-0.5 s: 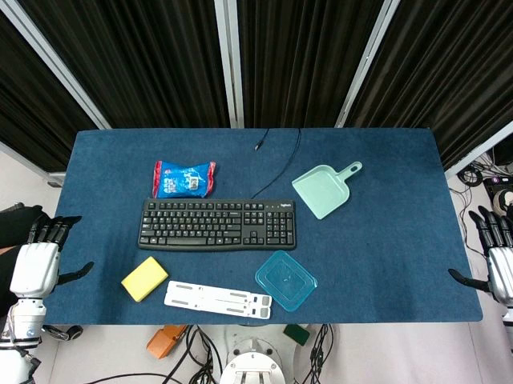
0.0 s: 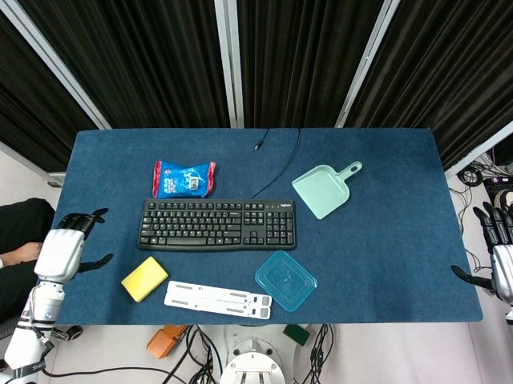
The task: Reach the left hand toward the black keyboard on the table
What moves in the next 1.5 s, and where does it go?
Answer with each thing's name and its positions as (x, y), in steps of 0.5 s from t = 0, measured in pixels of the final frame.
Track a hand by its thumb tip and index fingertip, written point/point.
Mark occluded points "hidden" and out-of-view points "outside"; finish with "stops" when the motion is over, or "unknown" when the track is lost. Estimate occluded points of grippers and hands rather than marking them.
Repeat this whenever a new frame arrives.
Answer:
left robot hand: (112, 255)/(107, 210) (132, 244)/(150, 214) (137, 243)/(151, 217) (135, 244)/(151, 222)

